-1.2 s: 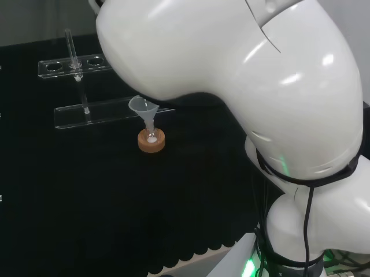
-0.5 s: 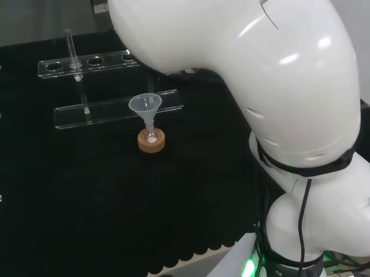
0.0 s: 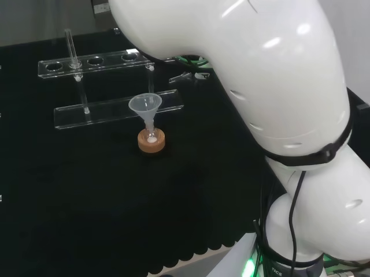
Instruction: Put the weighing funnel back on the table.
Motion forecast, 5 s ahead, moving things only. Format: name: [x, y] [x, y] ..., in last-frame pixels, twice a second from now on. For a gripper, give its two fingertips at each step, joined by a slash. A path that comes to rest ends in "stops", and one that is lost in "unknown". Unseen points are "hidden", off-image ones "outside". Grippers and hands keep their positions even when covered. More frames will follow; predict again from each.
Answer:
clear glass weighing funnel: [190, 77] [201, 85] [201, 98] [201, 103] [201, 107] [207, 110] [210, 110] [211, 111] [210, 112] stops
robot gripper: [196, 81]/[194, 72] [207, 88]/[205, 80] [207, 102]/[205, 93] [207, 106]/[205, 98] [207, 111]/[205, 103] [212, 113]/[210, 105] [216, 113]/[213, 105] [217, 114]/[214, 106] [215, 116]/[213, 108] stops

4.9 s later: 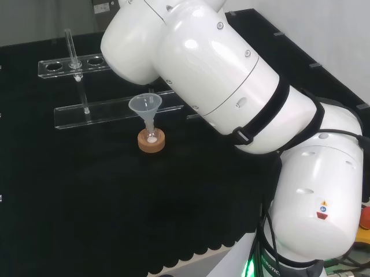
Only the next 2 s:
robot gripper: [213, 118]/[210, 110] [217, 119]/[212, 103] [223, 119]/[216, 97] [236, 114]/[229, 92] [258, 106]/[249, 84]

